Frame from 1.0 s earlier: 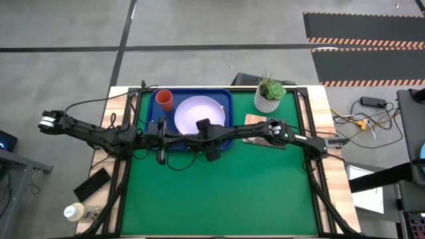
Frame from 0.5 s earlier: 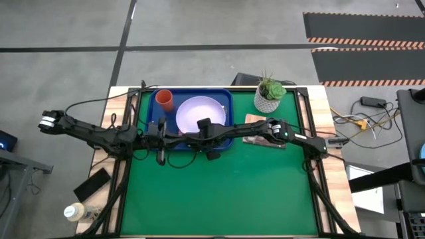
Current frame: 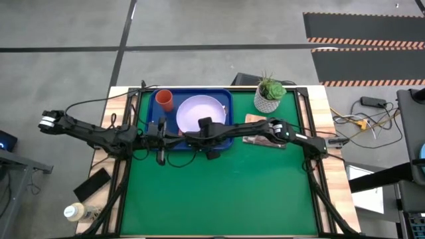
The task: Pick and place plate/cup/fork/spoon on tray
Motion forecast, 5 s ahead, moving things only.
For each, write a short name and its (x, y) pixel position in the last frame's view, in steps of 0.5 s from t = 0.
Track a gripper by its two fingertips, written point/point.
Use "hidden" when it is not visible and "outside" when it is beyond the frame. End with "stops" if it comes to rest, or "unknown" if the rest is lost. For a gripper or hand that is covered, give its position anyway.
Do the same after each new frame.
robot's left gripper: (186, 139)/(186, 139) (186, 139)/(186, 139) (187, 138)/(187, 138) (189, 134)/(189, 134) (199, 130)/(199, 130) (200, 127)/(200, 127) (206, 138)/(206, 138) (187, 159)/(187, 159) (171, 152)/(171, 152) (164, 144)/(164, 144) (161, 130)/(161, 130)
robot's right gripper: (207, 136)/(206, 132) (217, 141)/(217, 137) (218, 151)/(218, 146) (219, 151)/(219, 147) (225, 149)/(225, 145) (229, 148)/(229, 144) (229, 149)/(229, 145) (231, 149)/(231, 145) (236, 149)/(236, 145) (249, 145)/(249, 141) (261, 144)/(260, 140)

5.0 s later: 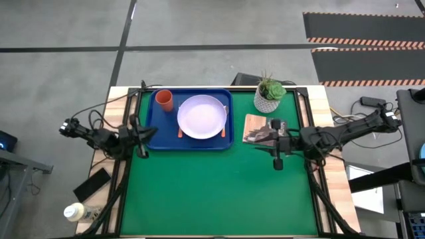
robot's left gripper: (161, 130)/(161, 130) (163, 131)/(163, 131) (168, 139)/(168, 139) (169, 140)/(169, 140) (171, 142)/(171, 142) (172, 143)/(172, 143) (172, 145)/(172, 145) stops
robot's right gripper: (261, 144)/(260, 140) (265, 147)/(264, 142) (273, 145)/(273, 140) (282, 141)/(282, 137) (277, 138)/(277, 135) stops

